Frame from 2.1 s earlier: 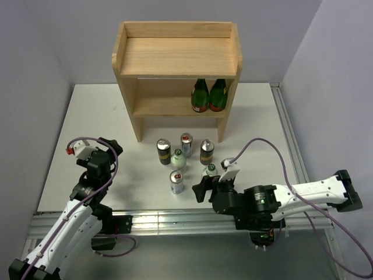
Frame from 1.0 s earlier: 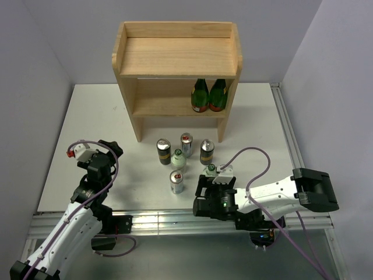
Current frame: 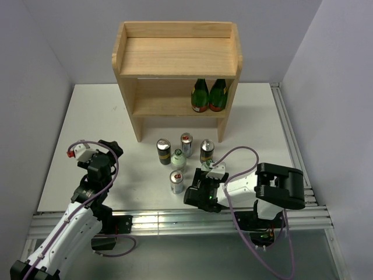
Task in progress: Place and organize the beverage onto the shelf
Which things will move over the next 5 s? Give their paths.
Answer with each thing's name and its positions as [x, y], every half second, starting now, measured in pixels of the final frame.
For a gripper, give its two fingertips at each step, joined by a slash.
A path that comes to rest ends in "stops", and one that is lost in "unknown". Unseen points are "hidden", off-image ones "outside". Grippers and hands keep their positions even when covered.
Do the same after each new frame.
clear glass bottle with green cap: [208, 172] [208, 171] [195, 176] [197, 124] [218, 63] [211, 36] [210, 41] [221, 42] stops
robot's right gripper: [200, 171]/[218, 174] [202, 171]/[217, 174] [187, 180]/[204, 180] [182, 143]/[203, 138] [215, 56]/[242, 55] [207, 41]/[230, 41] [202, 53]/[223, 52] [209, 52]/[229, 55] [205, 51]/[230, 55] [204, 52]/[230, 56] [209, 53]/[236, 58]

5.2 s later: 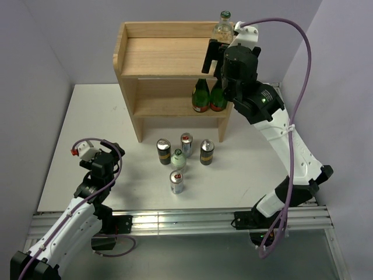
black can with yellow band: [164, 152] [164, 152] [164, 152] [164, 152] [164, 152] [164, 152] [164, 149] [160, 146] [154, 135] [146, 93] [140, 56]
robot's left gripper: [102, 156]/[115, 143] [102, 156]/[116, 143] [102, 157]/[116, 144] [110, 153]/[125, 143] [144, 155]/[161, 154] [151, 155]/[169, 155] [154, 153]/[171, 153] [159, 147]/[171, 147] [151, 142]/[163, 141] [141, 99]/[156, 98] [131, 57]/[149, 56]
robot's right gripper: [211, 55]/[238, 60] [193, 120]/[219, 117] [190, 179]/[209, 174] [196, 168]/[215, 169] [194, 168]/[212, 169] [197, 168]/[215, 169] [200, 170]/[218, 171] stops

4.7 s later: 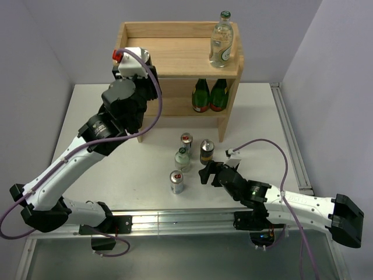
black can with yellow band: [143, 71] [136, 42] [135, 36] [135, 35] [135, 34] stops
robot's left gripper: [137, 73]/[155, 73] [126, 48]/[144, 47] [126, 45]/[143, 43] [127, 45]/[151, 42] [125, 44]/[151, 40] [105, 51]/[132, 44] [125, 91]/[152, 89] [184, 152]/[205, 161] [199, 161]/[219, 169] [196, 159]/[216, 164] [199, 154]/[218, 159]
robot's right gripper: [200, 170]/[218, 171] [202, 171]/[219, 171] [202, 171]/[219, 172] [202, 171]/[219, 172] [202, 171]/[219, 172] [202, 171]/[219, 172] [202, 170]/[219, 171] [211, 154]/[229, 157] [222, 155]/[240, 159] stops

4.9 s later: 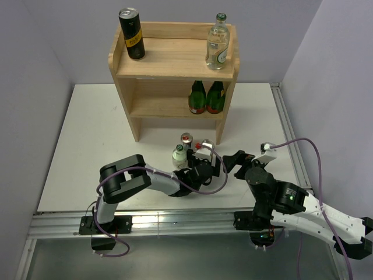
black can with yellow band: [207, 152] [207, 151] [203, 150] [184, 111] [155, 73] [144, 50] [144, 40] stops
robot's left gripper: [199, 156]/[218, 160] [204, 147]/[217, 149] [198, 149]/[210, 151] [192, 124]/[207, 128] [144, 67]/[164, 67] [132, 47]/[152, 46] [137, 40]/[156, 39] [136, 42]/[153, 39] [128, 42]/[153, 38] [128, 43]/[154, 38] [132, 51]/[158, 48]

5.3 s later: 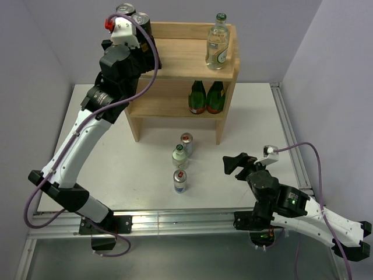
silver and blue can: [180, 181] [180, 181] [180, 181] [180, 181] [180, 180] [180, 176] [172, 165] [150, 135] [136, 106] [136, 97] [138, 95]
robot's left gripper: [129, 51]/[155, 48] [133, 68]/[159, 68] [143, 130]/[165, 134] [162, 182]/[181, 189] [167, 186]/[186, 192] [176, 175]/[191, 178] [168, 174]/[178, 176] [143, 139]/[154, 138] [134, 108]/[146, 106] [133, 101]/[144, 99] [135, 104]/[146, 102]

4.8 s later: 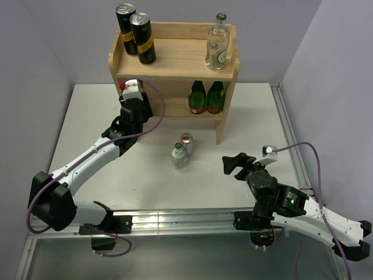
clear glass bottle with green cap: [179, 156] [179, 156] [179, 156] [179, 156] [178, 156] [177, 155] [175, 149] [173, 135] [172, 71] [188, 56] [188, 49]
robot's left gripper: [136, 104]/[146, 102] [132, 106]/[152, 102] [129, 107]/[150, 103] [150, 153]/[169, 156] [167, 157]/[185, 162] [172, 153]/[190, 157] [173, 152]/[187, 154] [168, 138]/[184, 141] [170, 71]/[191, 74] [182, 59]/[202, 64] [182, 49]/[202, 53]

